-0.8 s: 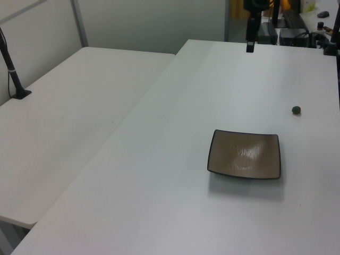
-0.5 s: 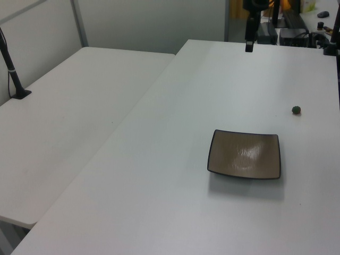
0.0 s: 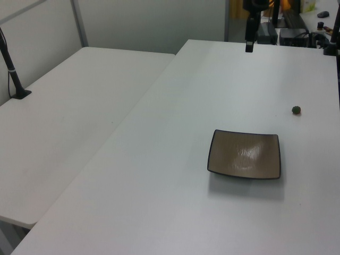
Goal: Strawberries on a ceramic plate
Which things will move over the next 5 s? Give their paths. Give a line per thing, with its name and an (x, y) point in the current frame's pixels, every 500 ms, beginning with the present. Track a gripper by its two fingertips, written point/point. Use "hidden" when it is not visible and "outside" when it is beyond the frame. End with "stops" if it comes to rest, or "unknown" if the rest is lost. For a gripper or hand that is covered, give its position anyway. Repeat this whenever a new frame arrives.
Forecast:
small red and green strawberry: (296, 110) (296, 110) (296, 110) (296, 110) (296, 110) (296, 110) (296, 110) (296, 110) (296, 110) (296, 110) (295, 103)
gripper: (253, 42)/(249, 53) (253, 42)/(249, 53) (253, 42)/(254, 52) (252, 36)/(263, 45) (263, 38)/(279, 43) (279, 59)/(295, 63) (288, 81)/(304, 85) (289, 94)/(305, 102) (289, 102)/(304, 111) (292, 107)/(303, 113) (295, 109)/(300, 112)

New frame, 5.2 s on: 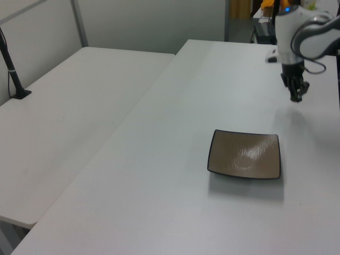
small red and green strawberry: (295, 98) (287, 61) (277, 47) (267, 65) (253, 95) (241, 127) (239, 145) (238, 154) (242, 164) (240, 161) (240, 162)
gripper: (295, 100)/(299, 103) (287, 61)/(291, 64) (278, 47)/(281, 50) (270, 65)/(272, 69) (254, 97)/(256, 101) (243, 128)/(244, 134) (241, 145)/(242, 151) (240, 154)/(240, 160) (239, 145)/(240, 163) (235, 120)/(235, 136) (250, 65)/(246, 77)

